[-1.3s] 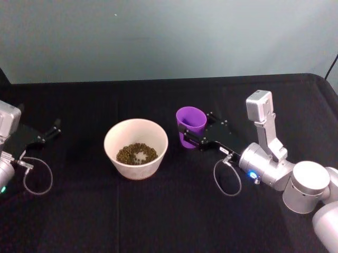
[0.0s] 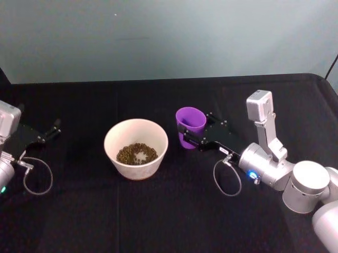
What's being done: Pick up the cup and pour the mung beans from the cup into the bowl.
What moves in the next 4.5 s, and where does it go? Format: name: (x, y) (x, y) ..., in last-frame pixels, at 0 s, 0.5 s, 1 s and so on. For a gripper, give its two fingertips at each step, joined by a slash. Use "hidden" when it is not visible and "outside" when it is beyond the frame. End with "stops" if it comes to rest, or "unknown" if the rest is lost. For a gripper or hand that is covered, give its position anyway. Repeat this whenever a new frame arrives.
robot's right gripper: (180, 129)/(196, 117) (179, 131)/(195, 118) (178, 133)/(197, 117) (177, 134)/(198, 117) (180, 123)/(201, 105) (205, 97)/(233, 84) (240, 93)/(271, 86) (243, 95)/(274, 88) stops

